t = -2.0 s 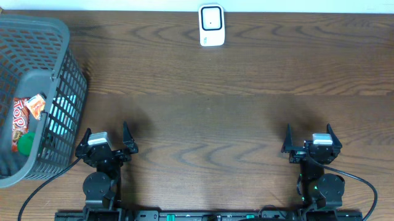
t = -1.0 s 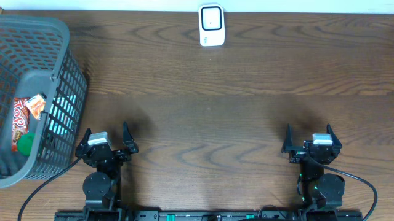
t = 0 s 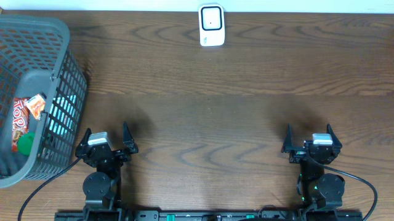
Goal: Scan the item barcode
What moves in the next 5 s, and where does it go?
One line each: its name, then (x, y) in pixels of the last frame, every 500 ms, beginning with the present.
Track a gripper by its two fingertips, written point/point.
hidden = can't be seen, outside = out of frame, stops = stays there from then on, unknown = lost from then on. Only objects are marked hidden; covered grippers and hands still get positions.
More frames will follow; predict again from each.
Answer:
robot's left gripper: (90, 130)/(123, 123) (90, 129)/(123, 123) (90, 129)/(123, 123) (90, 129)/(123, 123) (90, 129)/(122, 123) (90, 129)/(122, 123) (99, 127)/(132, 124) (110, 111)/(146, 120) (121, 110)/(154, 113) (75, 64)/(112, 53) outside

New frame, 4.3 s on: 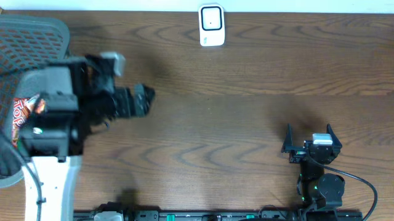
green-lidded jar: (33, 144) (33, 144) (33, 144) (33, 144) hidden hidden hidden hidden hidden (63, 56) (141, 71)
robot's left gripper: (115, 86)/(148, 85) outside/(23, 56) outside (10, 154)/(18, 121) (20, 156)/(26, 125) (28, 160)/(34, 130) (34, 162)/(41, 134) (39, 159)/(43, 141) (21, 126)/(22, 103) (38, 71)/(36, 48) (142, 76)/(157, 60)

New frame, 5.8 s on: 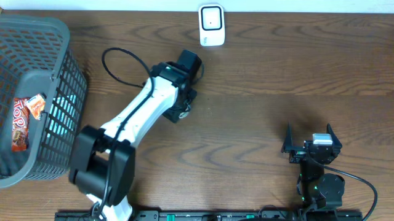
robot's left gripper: (173, 115)/(184, 99) (186, 128)/(190, 107) (188, 121)/(195, 94) (174, 89)/(190, 58) (13, 86)/(42, 68) outside outside (17, 32)/(68, 26) (60, 33)/(109, 44) outside (2, 108)/(8, 76)

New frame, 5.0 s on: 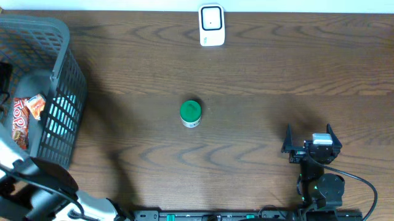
small orange and white packet: (36, 106) (36, 106) (36, 106) (36, 106) (36, 106) hidden hidden (157, 54) hidden hidden (234, 122)
light teal pouch: (62, 115) (62, 115) (62, 115) (62, 115) (61, 117) (60, 124) (60, 125) hidden (60, 125) stops
robot's left gripper: (2, 108)/(8, 76) (9, 119)/(22, 91) (19, 124)/(35, 100) (31, 116)/(47, 93) (34, 120)/(49, 100) (32, 118)/(41, 107) outside (155, 71)/(170, 60) (226, 105)/(241, 99) (231, 128)/(246, 107) (229, 99)/(255, 84)

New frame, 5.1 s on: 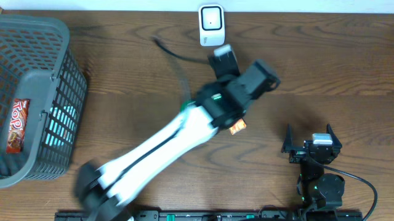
light teal pouch: (60, 125) (60, 125) (60, 125) (60, 125) (63, 126) (66, 124) (68, 120) (62, 110) stops
robot's left gripper: (217, 77)/(249, 64) outside/(3, 15) outside (28, 135)/(33, 104) (47, 144)/(52, 115) (58, 143)/(62, 115) (60, 128)/(60, 127) (17, 95)/(17, 94) (17, 126)/(16, 96) (45, 134)/(45, 108) (56, 130)/(56, 106)

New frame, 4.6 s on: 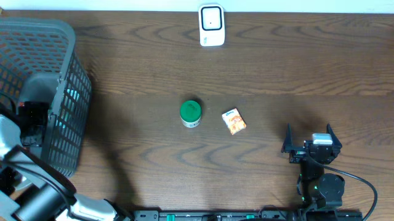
light teal pouch: (61, 110) (61, 110) (56, 113) (51, 115) (47, 118) (49, 128) (50, 134) stops
robot's left gripper: (49, 134)/(49, 108) (57, 127)/(56, 103) (64, 114)/(63, 108) (68, 115)/(68, 113) (26, 92)/(26, 91) (19, 122)/(21, 94) (39, 155)/(36, 127) (41, 166)/(35, 139) (50, 165)/(44, 138) (42, 155)/(36, 128) (43, 151)/(41, 124)

